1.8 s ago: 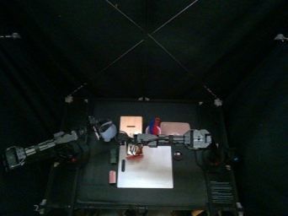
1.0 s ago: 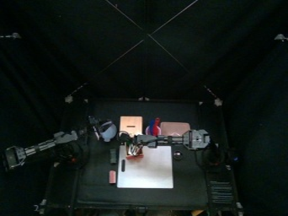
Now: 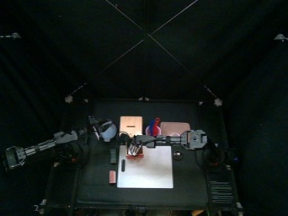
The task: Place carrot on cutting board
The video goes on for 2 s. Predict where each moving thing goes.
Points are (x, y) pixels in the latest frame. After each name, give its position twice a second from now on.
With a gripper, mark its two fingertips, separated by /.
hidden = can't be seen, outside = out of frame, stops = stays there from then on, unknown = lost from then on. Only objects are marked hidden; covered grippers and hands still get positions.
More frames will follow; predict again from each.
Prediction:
white carrot packet: (135, 146) (135, 143) (141, 147) (148, 151) (153, 154)
robot's right gripper: (130, 151)/(133, 144) (129, 149)/(132, 141) (128, 145)/(131, 137) (134, 147)/(138, 139) (147, 161)/(153, 154)

